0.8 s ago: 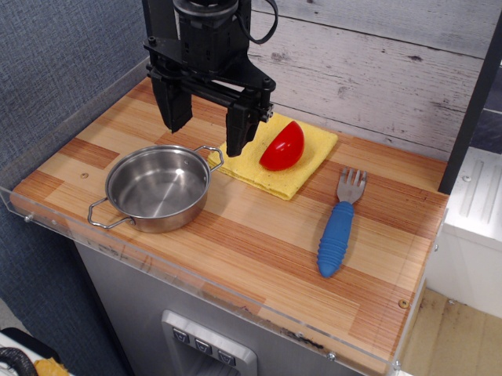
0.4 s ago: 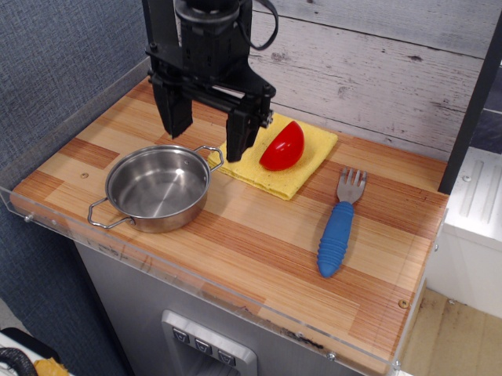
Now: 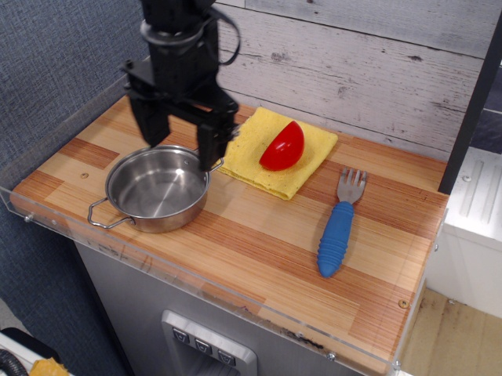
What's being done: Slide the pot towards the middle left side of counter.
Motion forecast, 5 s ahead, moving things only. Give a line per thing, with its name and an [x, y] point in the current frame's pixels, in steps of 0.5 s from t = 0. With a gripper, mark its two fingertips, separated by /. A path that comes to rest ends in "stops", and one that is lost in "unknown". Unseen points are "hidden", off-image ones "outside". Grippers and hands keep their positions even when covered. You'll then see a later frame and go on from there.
small steel pot: [158, 188] [158, 188] [158, 188] [160, 187] [162, 187] [135, 151] [113, 127] [110, 137] [105, 136] [101, 137] [106, 138]
black robot gripper: [156, 144]/[207, 168] [160, 170]/[208, 195] [168, 194]/[210, 217] [181, 209]/[214, 226] [192, 216]/[204, 225] [170, 169]/[181, 175] [145, 139]/[157, 144] [140, 149]/[151, 154] [135, 152]/[147, 156] [125, 152]/[143, 158] [97, 123]/[144, 138]

